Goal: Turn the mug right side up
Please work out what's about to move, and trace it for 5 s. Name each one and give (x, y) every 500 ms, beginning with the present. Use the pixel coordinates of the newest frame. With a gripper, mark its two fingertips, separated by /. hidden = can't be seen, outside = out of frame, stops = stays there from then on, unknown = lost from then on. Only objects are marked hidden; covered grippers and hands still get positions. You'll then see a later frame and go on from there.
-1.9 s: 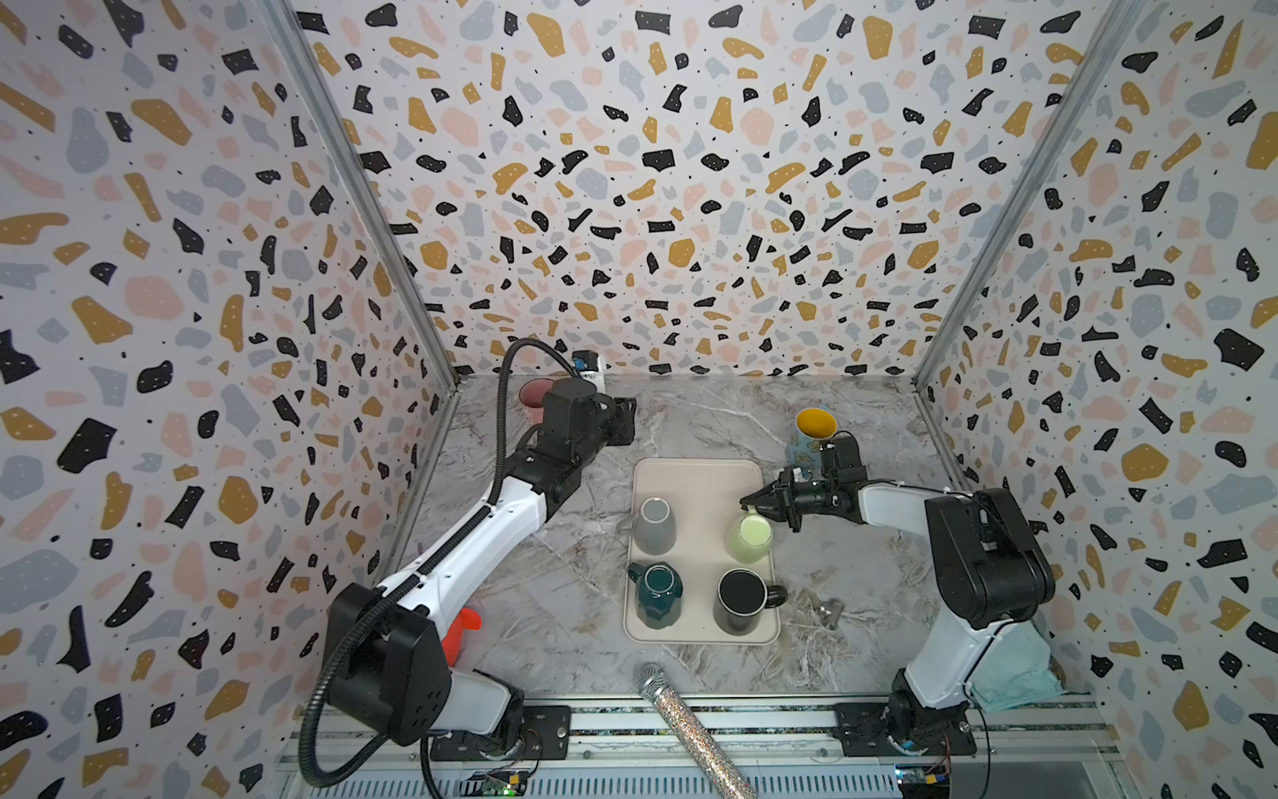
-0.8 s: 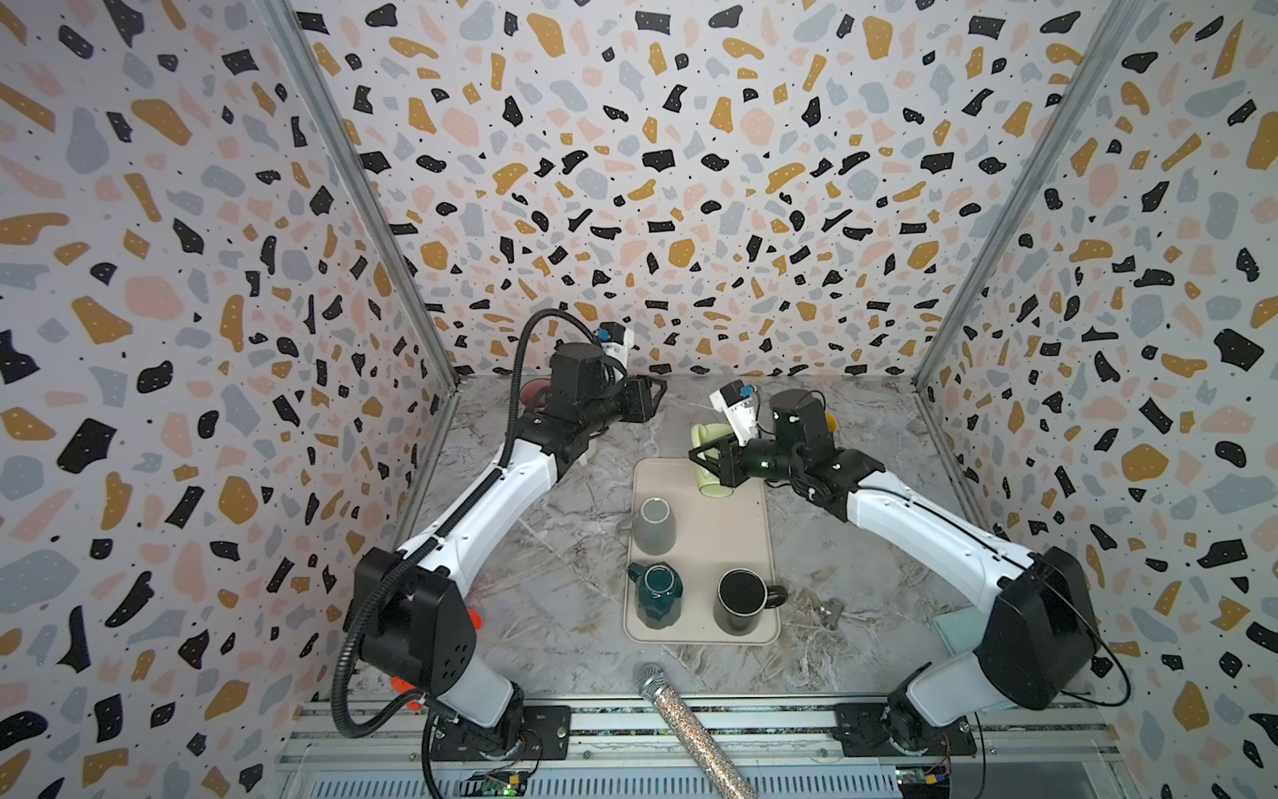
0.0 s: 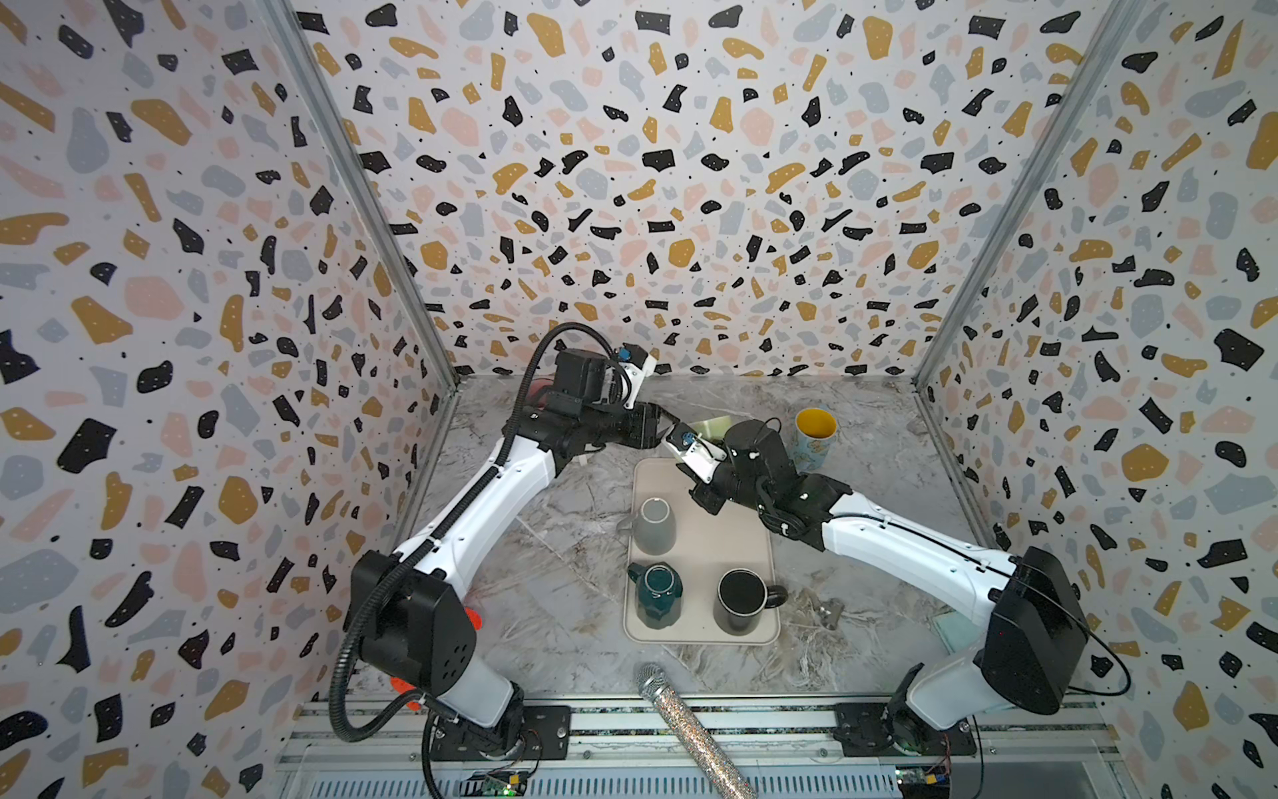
light green mug: (711, 441) (711, 437) (711, 437) (711, 438) (706, 436) (681, 419) (642, 403) (630, 407) stops
left gripper: (681, 429)/(671, 413) (685, 430)/(675, 416) (685, 431)/(677, 418) (683, 429)/(677, 423) (682, 428)/(678, 424) (670, 417)/(666, 414) (640, 407)/(634, 405) (630, 413)/(624, 411) (629, 419)/(623, 417) (636, 421)/(619, 417) (641, 429)/(617, 423)
right gripper: (697, 459)/(703, 455) (697, 455)/(703, 451) (697, 455)/(703, 451) (696, 456)/(705, 451) (695, 455)/(714, 444) (705, 444)/(727, 431) (724, 443)/(747, 432) stops

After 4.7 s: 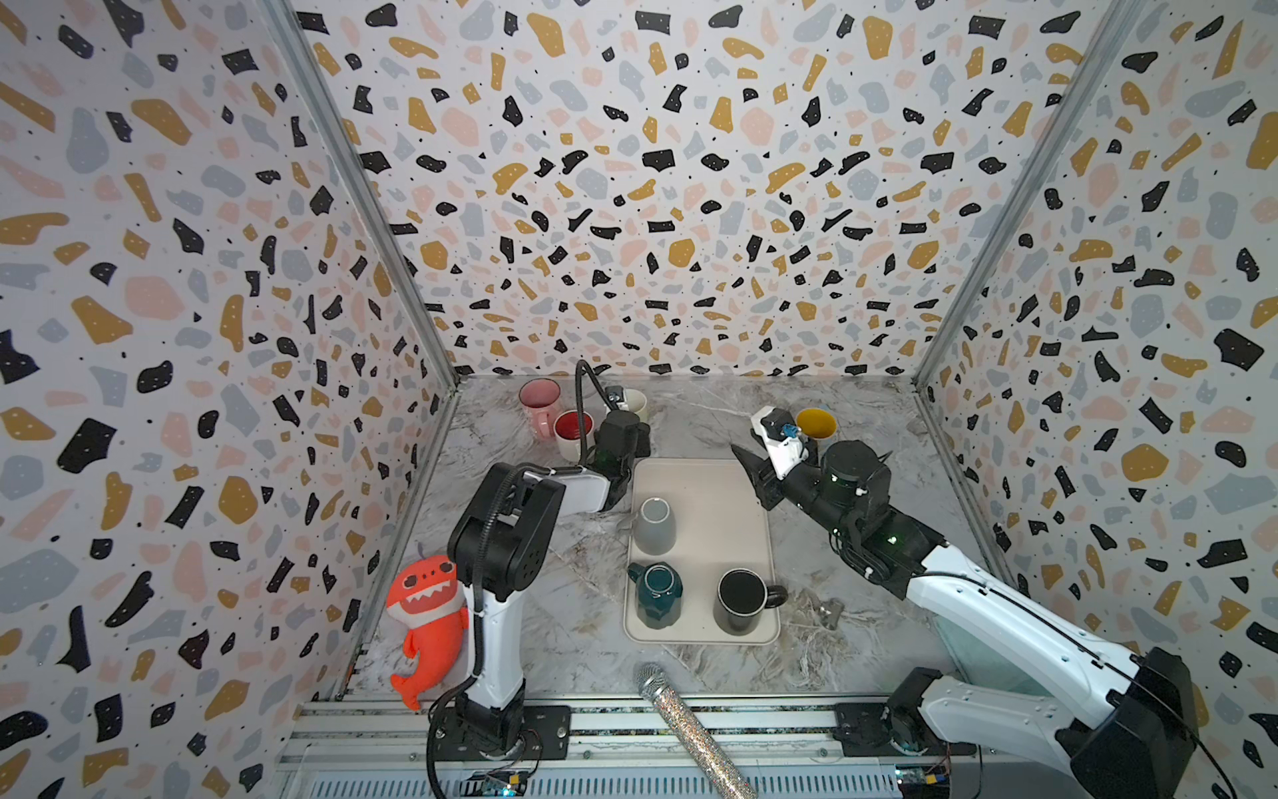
left gripper: (641, 421)/(617, 417) (641, 433)/(617, 427) (627, 436)/(607, 425) (612, 491)/(603, 473) (616, 510)/(612, 486) (624, 528)/(622, 500) (637, 532)/(635, 510) (644, 528)/(642, 513) (647, 524)/(645, 517) (649, 520)/(648, 514) (652, 499)/(651, 493)

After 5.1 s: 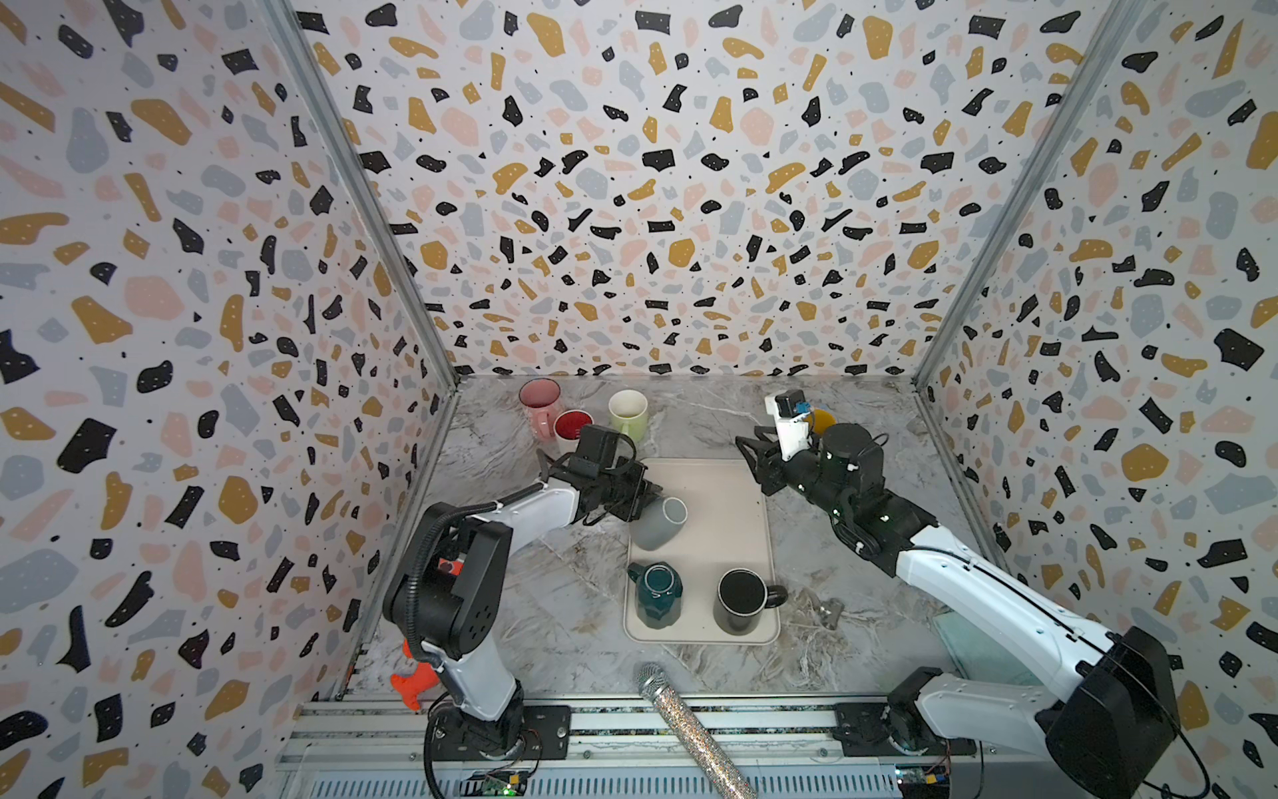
grey mug: (657, 521) (661, 487) (661, 462) (663, 440) (675, 445) (674, 444) (674, 441) (677, 440) (690, 438) (693, 428) (688, 409)
left gripper: (653, 495)/(651, 489) (665, 457)/(661, 451) (678, 445)/(672, 440) (686, 453)/(680, 447) (691, 462)/(685, 458) (690, 467)/(684, 463) (690, 464)/(683, 460) (691, 462)/(683, 458) (687, 452)/(664, 441) (637, 409)/(616, 404) (643, 412)/(625, 408)
right gripper: (735, 439)/(757, 429) (735, 443)/(757, 431) (726, 435)/(748, 423) (713, 436)/(736, 421) (698, 448)/(718, 427) (692, 439)/(710, 421) (694, 435)/(707, 423) (699, 432)/(705, 425) (706, 431)/(712, 425) (705, 430)/(711, 425) (700, 416)/(706, 414)

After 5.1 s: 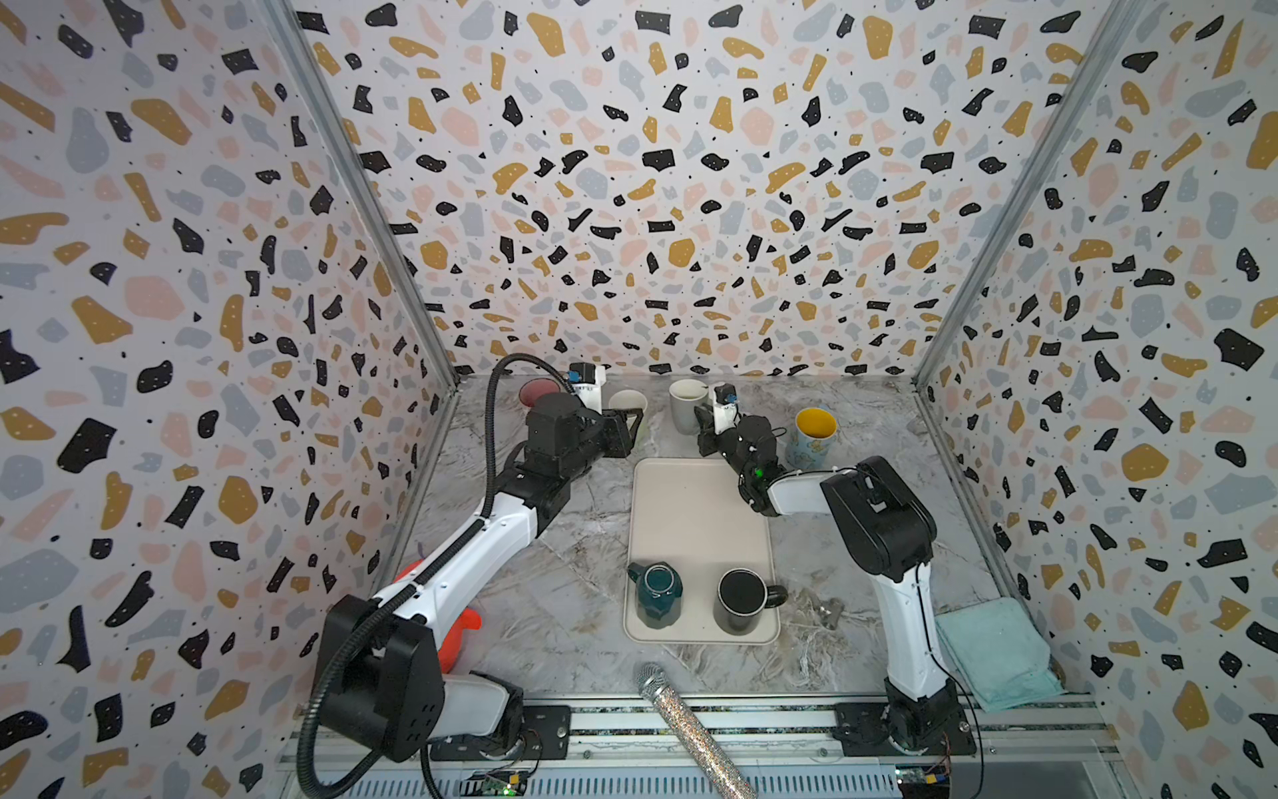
left gripper: (645, 413)/(627, 409) (643, 413)/(625, 409) (643, 413)/(625, 409) (643, 415)/(625, 411) (635, 417)/(617, 413) (612, 467)/(604, 453) (604, 532)/(608, 508) (614, 557)/(620, 530) (629, 575)/(636, 548) (638, 579)/(645, 561) (645, 567)/(648, 559)
right gripper: (699, 413)/(705, 411) (694, 417)/(700, 415) (689, 417)/(703, 413) (683, 421)/(707, 413) (697, 423)/(721, 415) (713, 429)/(738, 422) (733, 444)/(756, 438) (737, 449)/(761, 443) stops

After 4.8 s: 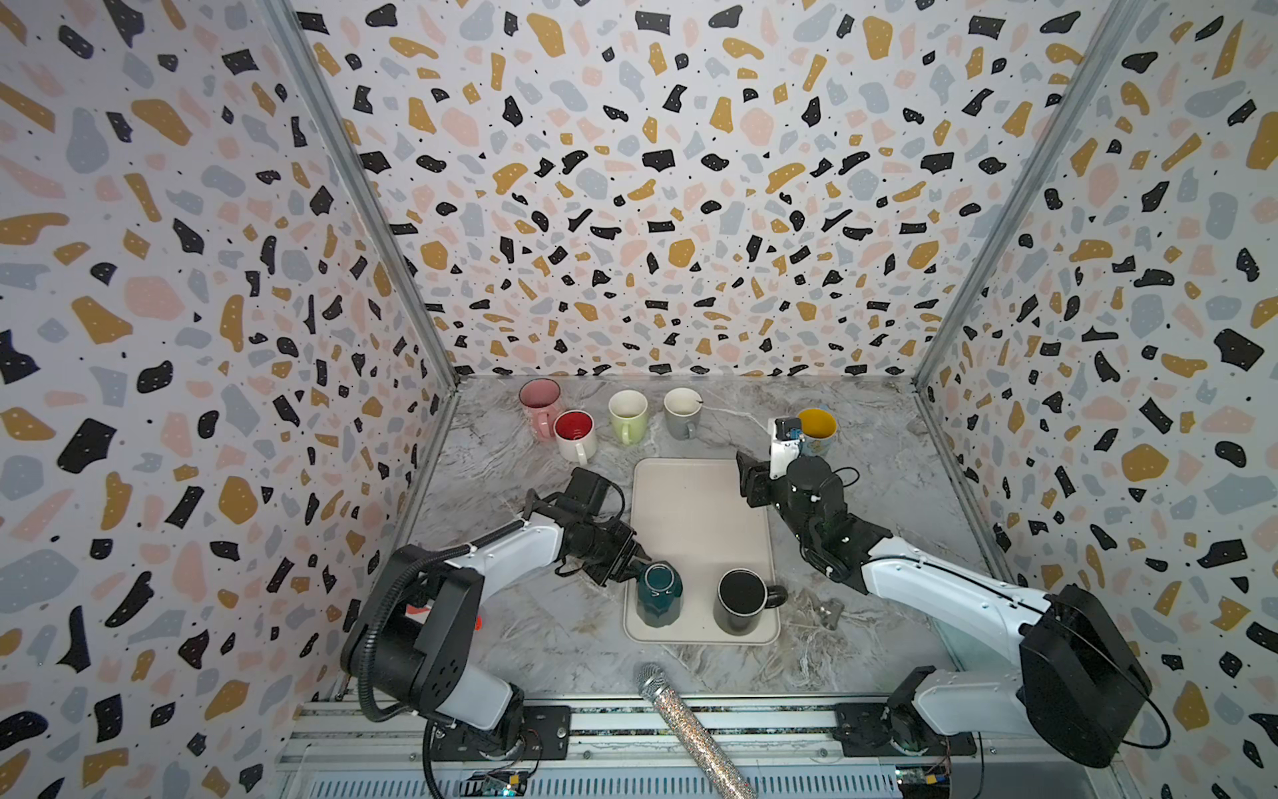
dark teal mug: (657, 593) (652, 587) (646, 541) (653, 501) (655, 473) (653, 463) (651, 460) (653, 459) (655, 461) stops
left gripper: (641, 573)/(645, 565) (651, 557)/(653, 550) (658, 507)/(657, 501) (677, 473)/(671, 467) (685, 481)/(679, 475) (680, 486)/(674, 482) (677, 487)/(671, 483) (677, 487)/(671, 483) (679, 489)/(673, 485) (679, 489)/(673, 485) (685, 485)/(665, 475)
right gripper: (737, 453)/(761, 447) (737, 453)/(761, 447) (738, 457)/(762, 449) (737, 438)/(761, 430) (717, 431)/(741, 419) (699, 451)/(721, 434) (692, 452)/(714, 436) (691, 455)/(710, 437) (677, 459)/(695, 441) stops

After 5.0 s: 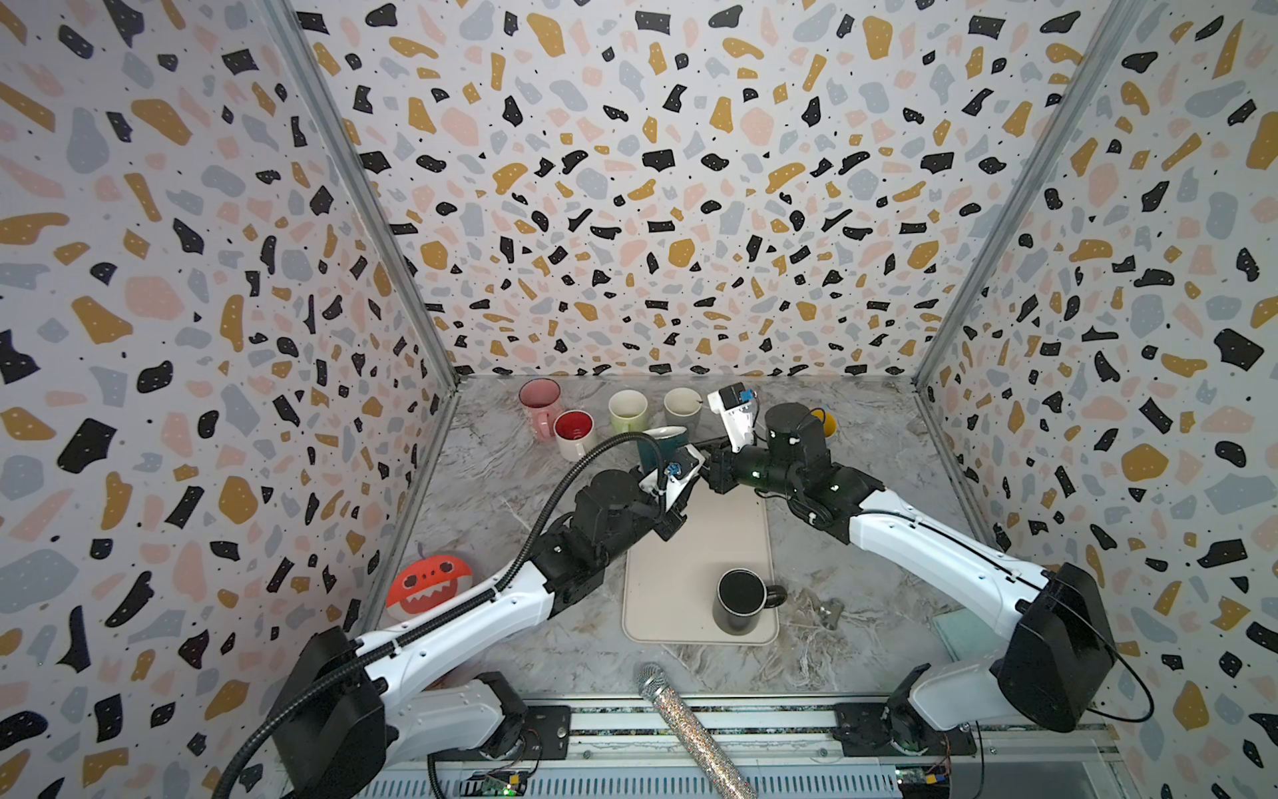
dark teal mug: (663, 459) (695, 446) (713, 435) (727, 426) (733, 419) stops
left gripper: (685, 485)/(665, 475) (690, 475)/(667, 464) (686, 454)/(665, 441) (681, 437)/(662, 424) (679, 433)/(661, 421) (679, 432)/(661, 420) (679, 433)/(661, 421) (679, 436)/(661, 424) (676, 439)/(658, 427) (670, 439)/(654, 429) (656, 419)/(635, 409)
right gripper: (685, 453)/(691, 447) (713, 440)/(719, 434) (727, 436)/(733, 431) (736, 433)/(742, 429) (742, 428)/(748, 424) (744, 423)/(750, 421) (742, 424)/(752, 421) (736, 427)/(754, 422) (732, 428)/(756, 422) (731, 427)/(755, 420) (745, 445)/(766, 434)

